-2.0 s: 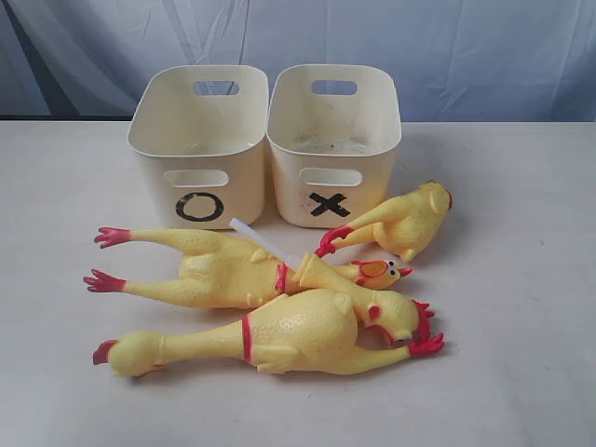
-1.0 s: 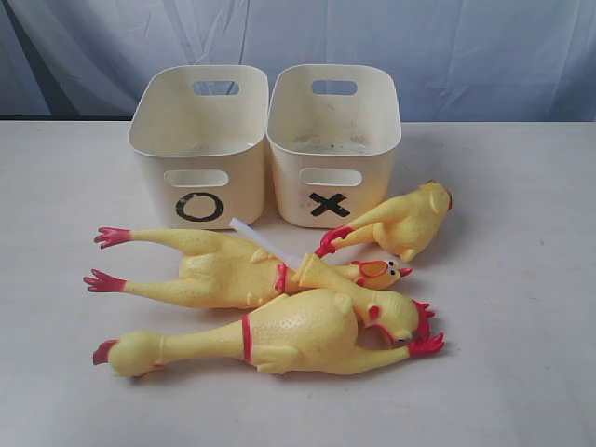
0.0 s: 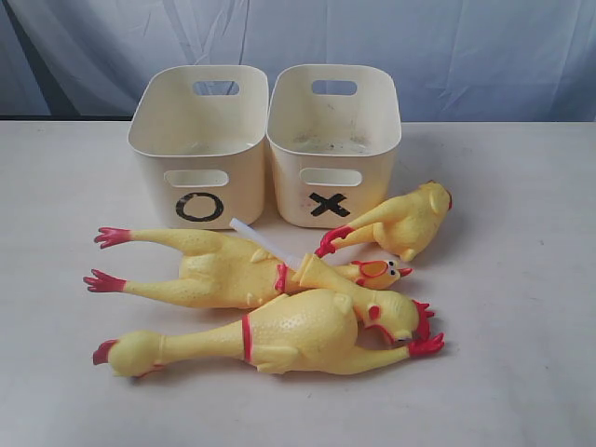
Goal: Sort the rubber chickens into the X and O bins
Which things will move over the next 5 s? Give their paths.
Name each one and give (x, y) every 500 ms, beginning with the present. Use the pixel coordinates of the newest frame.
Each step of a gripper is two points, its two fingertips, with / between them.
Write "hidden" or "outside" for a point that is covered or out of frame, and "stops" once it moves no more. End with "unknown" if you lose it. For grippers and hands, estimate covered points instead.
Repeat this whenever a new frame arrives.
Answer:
robot's right gripper: outside outside outside outside outside outside (550, 230)/(553, 229) (419, 256)/(419, 256) (374, 246)/(374, 245) (381, 236)/(381, 236) (371, 208)/(371, 208)

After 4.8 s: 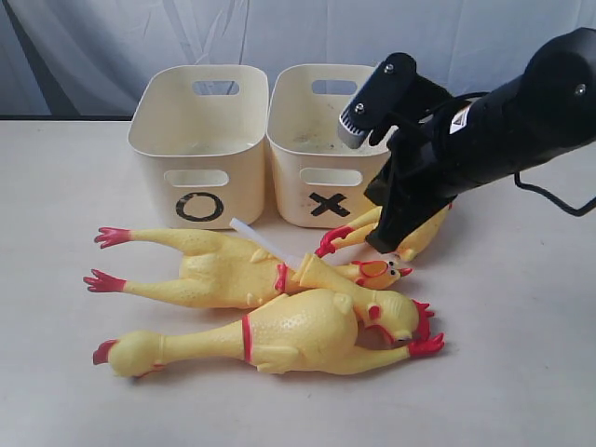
headless rubber chicken body: (400, 223) (400, 223) (400, 223) (400, 223) (400, 223) (399, 225) (399, 227) (404, 231) (431, 222) (427, 225) (352, 171)
robot's right gripper: (371, 197)/(371, 197) (373, 233)/(373, 233) (387, 236)/(387, 236) (369, 220)/(369, 218) (350, 249)/(337, 208) (339, 252)/(326, 218) (329, 249)/(319, 222) (326, 241)/(323, 231) (349, 206)/(345, 196) (362, 172)/(362, 160) (321, 78)/(329, 67)

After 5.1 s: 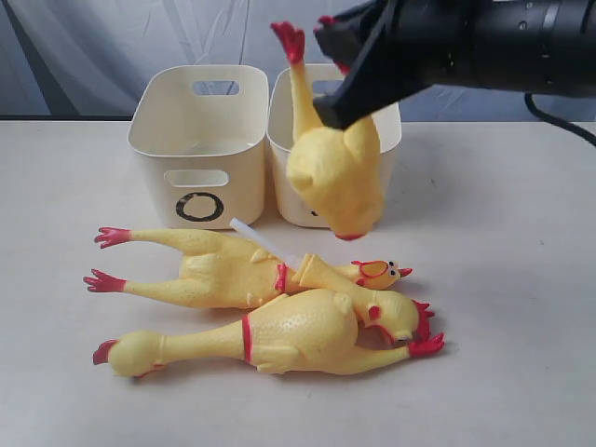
headless rubber chicken body: (335, 156) (367, 67) (349, 71) (329, 91) (319, 107) (330, 125) (338, 139) (336, 134) (333, 129) stops
robot's right gripper: (325, 38)/(335, 28) outside outside outside (346, 29)/(356, 29) (327, 36)/(374, 37) outside (277, 82)/(324, 71) (311, 201)/(348, 172) (319, 259)/(349, 228) (311, 281)/(339, 250)

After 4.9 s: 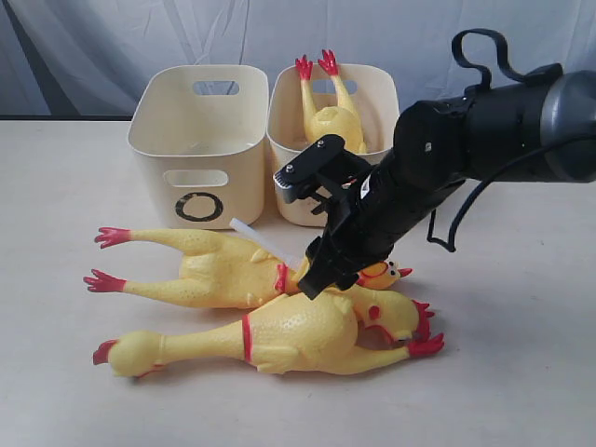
rubber chicken head with white tube: (361, 296) (367, 305) (370, 306) (365, 282) (345, 187) (333, 82) (330, 90) (313, 130) (303, 155) stops
rubber chicken with red collar: (279, 338) (282, 345) stops
robot's right gripper: (313, 281)/(341, 250) (308, 285)/(335, 256) (314, 296)/(334, 274) (310, 270)/(331, 248) (286, 154)/(314, 136) outside (307, 42)/(340, 33) (316, 54)/(348, 48) (309, 47)/(356, 39) (346, 2)/(349, 2) (404, 20)/(405, 19)

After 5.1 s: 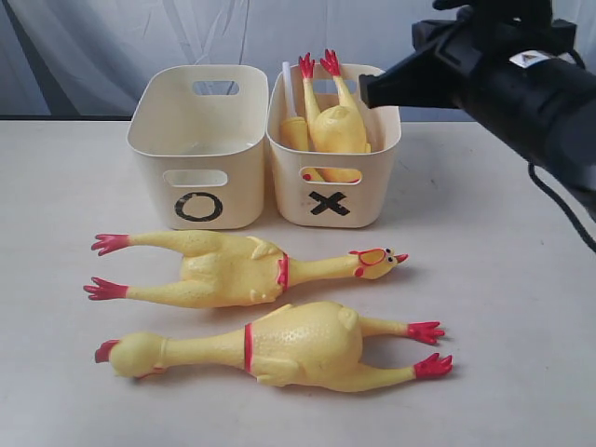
robot's left gripper: outside outside outside outside outside (57, 107)/(84, 129) (193, 147)/(212, 190) (255, 196)/(266, 240) (174, 202)/(169, 251) (165, 214)/(156, 261) (174, 217)/(165, 263)
robot's right gripper: (422, 33)/(422, 33) (542, 6)/(543, 6) (566, 106)/(566, 105) (594, 259)/(594, 258) (594, 274)/(594, 273) (592, 284)/(593, 283) (592, 285)/(593, 284) outside outside stops

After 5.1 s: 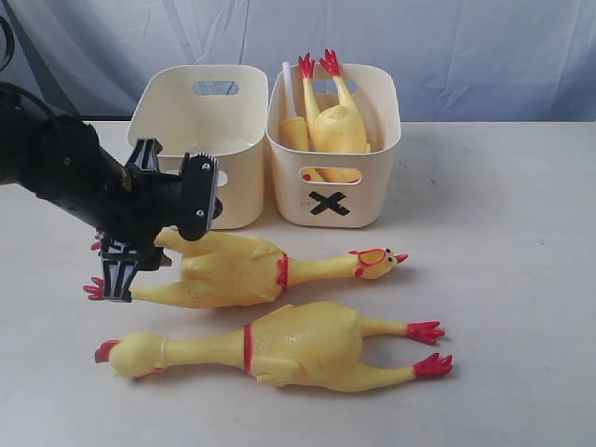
rubber chicken with red bow tie: (236, 269) (236, 269) (236, 270) (234, 269) (225, 259) (217, 222) (224, 82) (224, 25) (220, 41) (218, 68) (218, 89)
robot's left gripper: (174, 218)/(165, 264) (177, 228)/(169, 268) (176, 238)/(174, 251) (175, 240)/(173, 252) (168, 219)/(166, 231) (160, 208)/(159, 220) (187, 89)/(194, 99) (158, 46)/(168, 50) (183, 53)/(192, 58) (164, 93)/(172, 96) (173, 111)/(181, 115)

